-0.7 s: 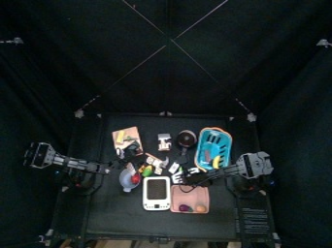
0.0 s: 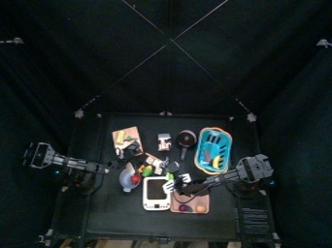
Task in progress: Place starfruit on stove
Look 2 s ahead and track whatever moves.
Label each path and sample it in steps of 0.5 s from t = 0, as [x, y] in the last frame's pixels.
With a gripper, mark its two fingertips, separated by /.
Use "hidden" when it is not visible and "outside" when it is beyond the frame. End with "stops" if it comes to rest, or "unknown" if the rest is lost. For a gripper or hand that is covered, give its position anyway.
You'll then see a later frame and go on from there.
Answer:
green starfruit: [170, 178] [161, 183] [157, 186] stops
right gripper: [167, 178]/[174, 176] [157, 184]/[164, 182] [153, 188]/[160, 185] stops

